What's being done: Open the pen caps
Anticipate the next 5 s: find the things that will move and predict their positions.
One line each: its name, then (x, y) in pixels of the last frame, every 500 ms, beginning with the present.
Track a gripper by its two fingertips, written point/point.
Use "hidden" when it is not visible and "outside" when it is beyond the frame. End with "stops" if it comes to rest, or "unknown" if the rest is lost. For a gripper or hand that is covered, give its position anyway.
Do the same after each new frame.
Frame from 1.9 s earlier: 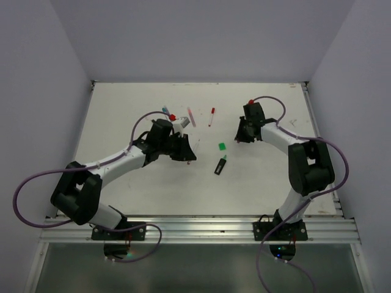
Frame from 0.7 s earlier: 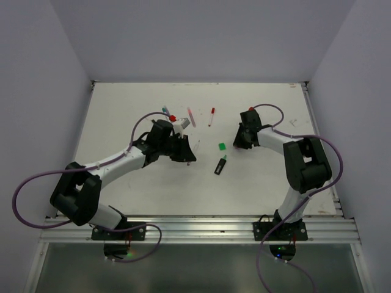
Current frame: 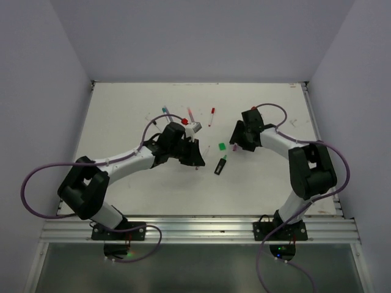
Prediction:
white pen with pink end: (203, 157) (223, 161) (229, 165) (233, 167) stops
orange pen: hidden (169, 145) (169, 145) (169, 145) (169, 145) (169, 145) (169, 145) (167, 148) (161, 154) (158, 158) (161, 159)
robot's left gripper: (203, 163)/(204, 164) (224, 167)/(225, 168) (228, 171)/(230, 171) (229, 167)/(234, 168) (221, 154)/(235, 156) (172, 141)/(192, 136) (162, 145)/(173, 140) (164, 145)/(169, 142) (155, 158)/(159, 157) stops
robot's right gripper: (231, 143)/(243, 148) (243, 125)/(262, 134) (252, 124)/(271, 134) (251, 134)/(270, 143) (248, 134)/(266, 142) (239, 125)/(258, 130) (232, 126)/(250, 130) (231, 129)/(248, 132) (228, 129)/(245, 133) (227, 129)/(243, 133) (221, 132)/(236, 136)

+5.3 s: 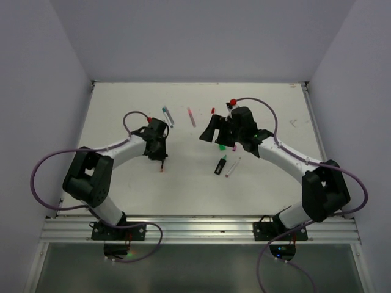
orange pen: (164, 159) (184, 147) (188, 149) (188, 149) (189, 150) (191, 151) (191, 150) (190, 154) (189, 161) (185, 163) (183, 166)
clear pen cap: hidden (190, 132) (194, 134) (194, 134) (195, 135) (196, 136) (196, 136) (198, 126) (205, 104) (208, 127) (213, 144)
robot's left gripper: (163, 158)/(164, 158) (185, 146)/(186, 146) (188, 147)/(189, 148) (188, 148)/(189, 149) (188, 148)/(190, 148) (187, 150)/(196, 154) (192, 153)/(193, 154) (191, 153)/(192, 154) (191, 164)/(192, 165) (184, 167)/(185, 167) (184, 168)/(185, 168)
robot's right gripper: (201, 137)/(215, 141) (186, 129)/(200, 133) (184, 128)/(195, 131) (185, 131)/(192, 133) (187, 132)/(189, 133) (189, 134)/(191, 135) (189, 133)/(191, 134) (188, 132)/(190, 132) (201, 97)/(202, 98) (207, 131)/(208, 132) (213, 144)/(214, 145)

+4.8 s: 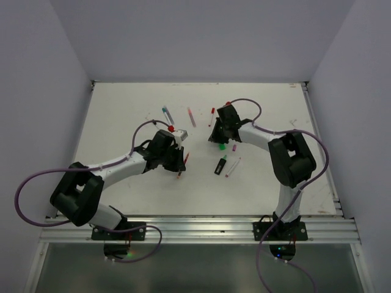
orange pen: (183, 165) (183, 167) (185, 167) (192, 164) (203, 166) (214, 172) stops
white pen with black end: (159, 129) (159, 129) (159, 129) (159, 129) (159, 129) (159, 129) (159, 129) (159, 129) (159, 129) (158, 131) (154, 139)
robot's left gripper: (184, 168)/(185, 168) (184, 169)/(185, 169) (185, 169)/(186, 169) (192, 166)/(193, 167) (203, 168)/(205, 168) (204, 168)/(212, 169) (174, 147)/(192, 145) (148, 129)/(164, 123) (149, 128)/(159, 125) (152, 130)/(158, 128) (153, 133)/(153, 132)
robot's right gripper: (210, 140)/(212, 140) (213, 145)/(216, 146) (213, 144)/(216, 145) (211, 141)/(221, 144) (215, 120)/(231, 126) (221, 127)/(237, 134) (224, 127)/(241, 132) (226, 131)/(243, 136) (226, 133)/(243, 138) (226, 136)/(243, 140) (225, 137)/(241, 142)

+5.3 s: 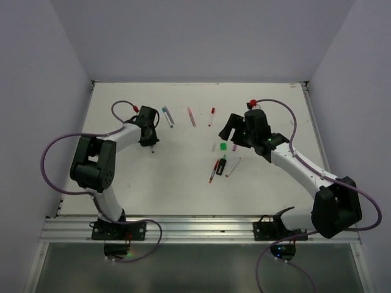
white pen with black end: (152, 145) (175, 144) (184, 146) (185, 146) (186, 145) (186, 145) (187, 145) (187, 145) (187, 144) (189, 139) (190, 133)
black pen cap: hidden (179, 133) (189, 135) (189, 135) (189, 135) (189, 135) (189, 135) (189, 135) (190, 133) (192, 128) (193, 122)
robot's left gripper: (152, 143)/(152, 143) (178, 143)/(178, 143) (185, 147)/(185, 147) (186, 145)/(186, 145) (186, 145)/(186, 145) (187, 144)/(187, 145) (183, 147)/(191, 149) (188, 149)/(189, 150) (188, 149)/(189, 150) (190, 144)/(191, 144) (191, 139)/(192, 139)
robot's right gripper: (220, 134)/(234, 139) (196, 126)/(209, 130) (181, 127)/(193, 131) (180, 130)/(190, 133) (182, 130)/(187, 132) (184, 131)/(185, 132) (184, 132)/(186, 132) (184, 132)/(186, 132) (185, 130)/(187, 131) (188, 124)/(190, 125) (189, 118)/(191, 118)

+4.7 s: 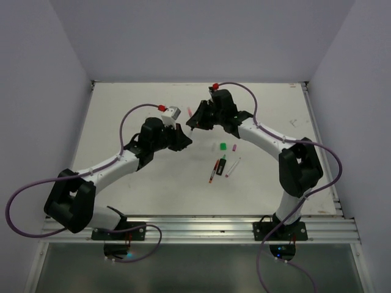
white pen with black end: (190, 137) (189, 129) (187, 162) (184, 162) (183, 161) (183, 161) (183, 161) (188, 163) (202, 165) (213, 170) (213, 171)
black pen cap: (192, 126) (193, 118) (220, 68) (212, 115) (206, 142) (211, 146) stops
robot's left gripper: (191, 142)/(192, 143) (191, 135)/(192, 135) (189, 167)/(190, 167) (183, 164)/(184, 164) (182, 164)/(183, 164) (182, 164)/(183, 164) (183, 164)/(184, 164) (186, 167)/(187, 167) (203, 169)/(204, 170) (205, 166)/(213, 167) (179, 151)/(198, 150)
robot's right gripper: (189, 122)/(190, 123) (189, 113)/(191, 114) (219, 61)/(220, 62) (212, 118)/(214, 119) (205, 143)/(207, 144) (210, 144)/(212, 145) (209, 143)/(213, 144) (205, 133)/(216, 136) (210, 117)/(225, 122) (221, 124)/(236, 130) (228, 123)/(243, 129)

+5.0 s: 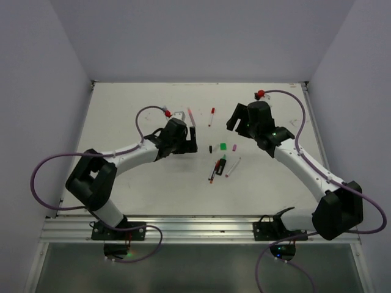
white pen with teal cap: (167, 118) (167, 118) (167, 118) (167, 118) (167, 118) (164, 120) (169, 130) (178, 142) (185, 149) stops
robot's left gripper: (177, 148)/(196, 147) (159, 123)/(174, 119) (158, 121)/(165, 119) (160, 119)/(167, 117) (161, 119)/(167, 118) (162, 119)/(163, 119) (156, 140)/(156, 140) (175, 148)/(175, 148) (186, 147)/(186, 147) stops
robot's right gripper: (228, 123)/(244, 128) (233, 124)/(250, 129) (233, 126)/(250, 131) (232, 128)/(249, 133) (232, 128)/(248, 133) (230, 129)/(247, 134) (223, 131)/(238, 136) (200, 135)/(213, 139) (183, 132)/(194, 136) (181, 134)/(189, 138) (186, 138)/(190, 140)

